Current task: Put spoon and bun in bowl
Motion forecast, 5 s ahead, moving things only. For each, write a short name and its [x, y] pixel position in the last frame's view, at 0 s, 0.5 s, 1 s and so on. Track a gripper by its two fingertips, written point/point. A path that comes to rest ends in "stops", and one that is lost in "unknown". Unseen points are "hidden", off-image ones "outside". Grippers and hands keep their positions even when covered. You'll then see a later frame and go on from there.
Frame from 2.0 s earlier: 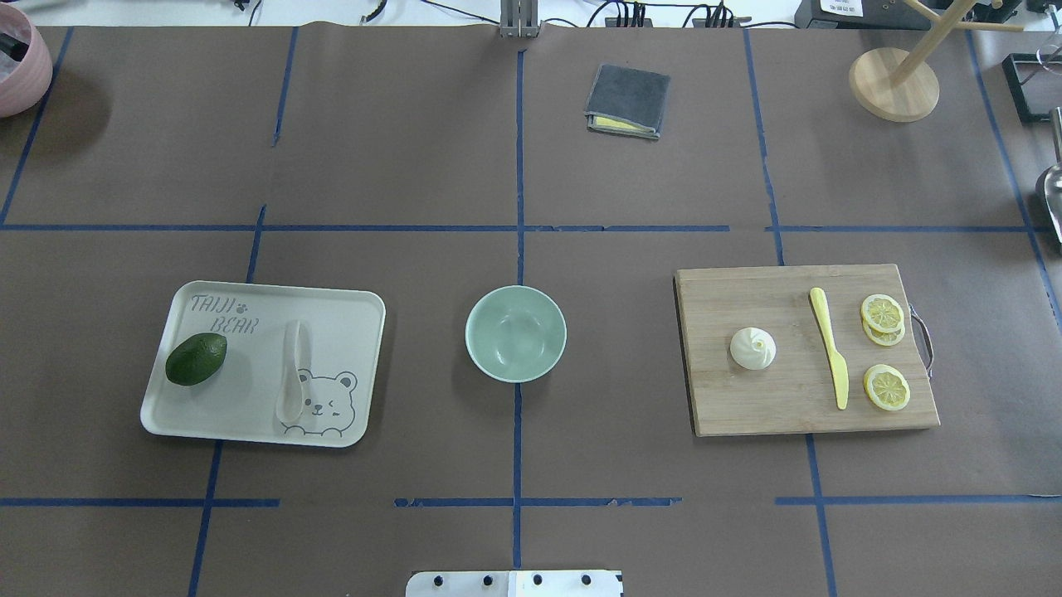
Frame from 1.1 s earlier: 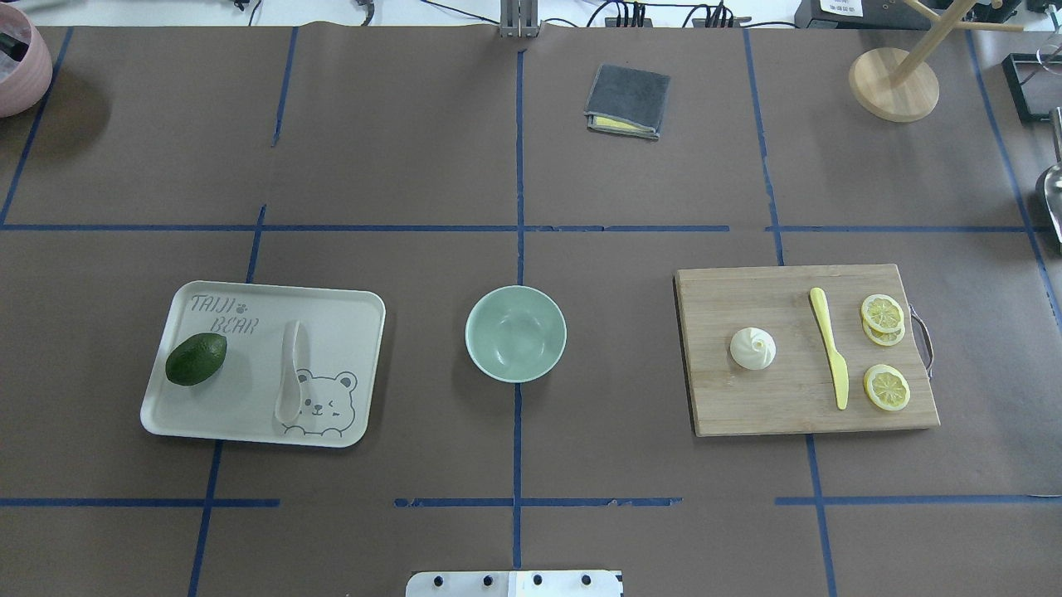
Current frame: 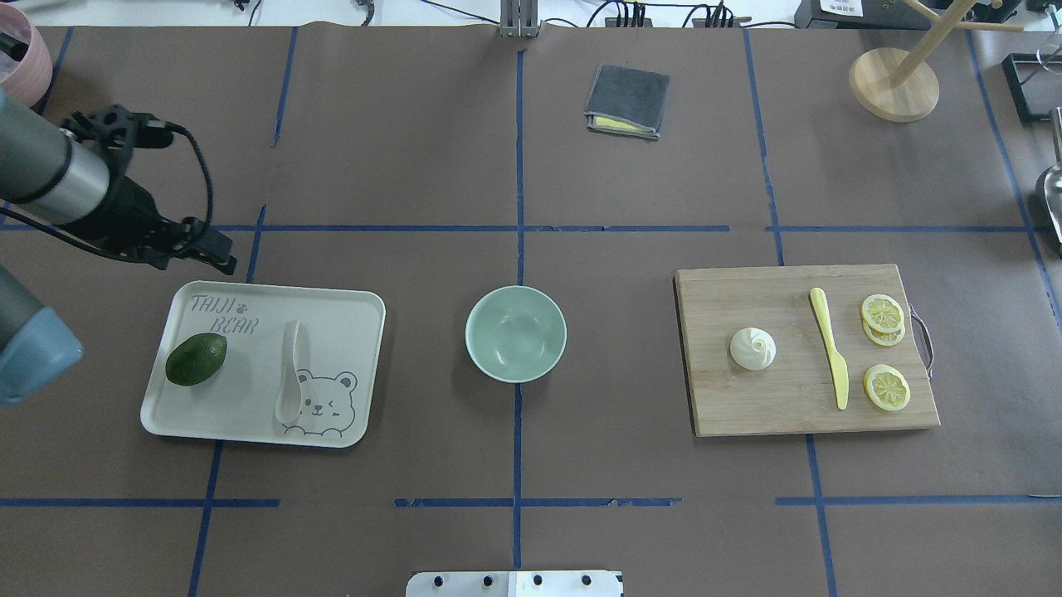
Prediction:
white soup spoon: [292, 375] [292, 375] [292, 375] [292, 375] [292, 375] [289, 378] [306, 376] [356, 367] [445, 348] [509, 332] [509, 323]
robot's left gripper: [175, 267]/[237, 272] [250, 312]/[311, 313] [261, 333]/[315, 335] [270, 339]/[312, 341] [272, 340]/[309, 342] [278, 343]/[303, 344] [294, 359]/[305, 359] [351, 338]/[363, 336] [454, 303]/[466, 301] [500, 298]/[513, 296] [495, 284]/[510, 282]
robot's right gripper: outside outside [1060, 265]/outside [1058, 265]/outside [1055, 264]/outside [1055, 264]/outside [1055, 264]/outside [1053, 260]/outside [1051, 255]/outside stops

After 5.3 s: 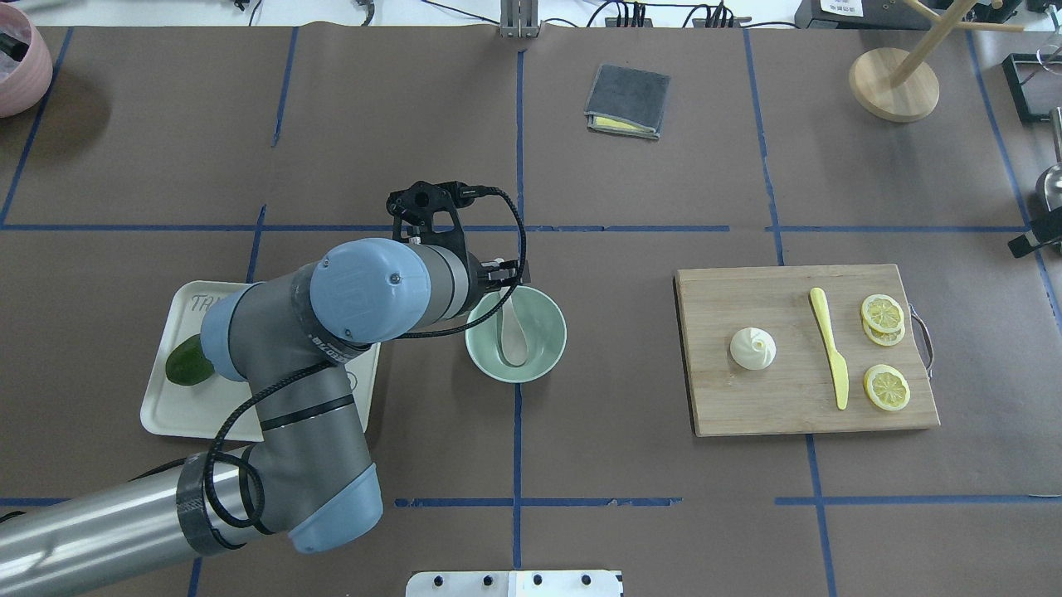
white steamed bun: [752, 348] [752, 348] [752, 348] [752, 348] [752, 348] [752, 348] [755, 348] [753, 348] [716, 335] [600, 323] [534, 319]
robot's left gripper: [459, 280]/[508, 273] [383, 253]/[438, 248] [325, 251]/[381, 250] [326, 255]/[383, 254] [326, 256]/[384, 255] [326, 256]/[384, 255] [326, 256]/[384, 255] [325, 254]/[383, 253] [314, 249]/[374, 248] [294, 254]/[354, 252] [293, 254]/[353, 252]
robot's right gripper: [1014, 250]/outside [897, 261]/[955, 258] [779, 313]/[839, 313] [740, 344]/[800, 344] [726, 343]/[785, 343] [729, 346]/[781, 346] [737, 348]/[774, 349] [738, 348]/[766, 349] [707, 335]/[734, 338] [586, 316]/[616, 325] [516, 309]/[547, 321]

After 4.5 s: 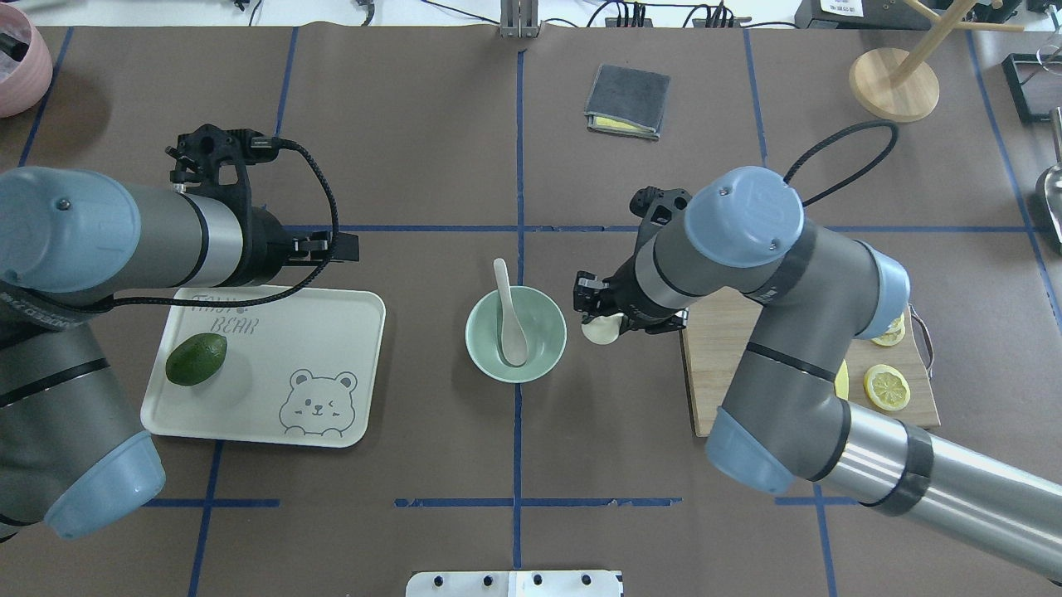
white steamed bun: [601, 323] [534, 319] [527, 324] [529, 329] stops
robot's left gripper: [294, 254]/[354, 252] [293, 254]/[353, 252] [293, 254]/[353, 253] [288, 256]/[348, 255] [238, 258]/[304, 262] [107, 199]/[171, 223] outside outside outside outside outside
robot's right gripper: [587, 316]/[617, 325] [516, 309]/[547, 321] [500, 315]/[539, 330] [493, 309]/[554, 333] [614, 287]/[675, 310] [799, 238]/[862, 256] [1004, 231]/outside outside outside outside outside

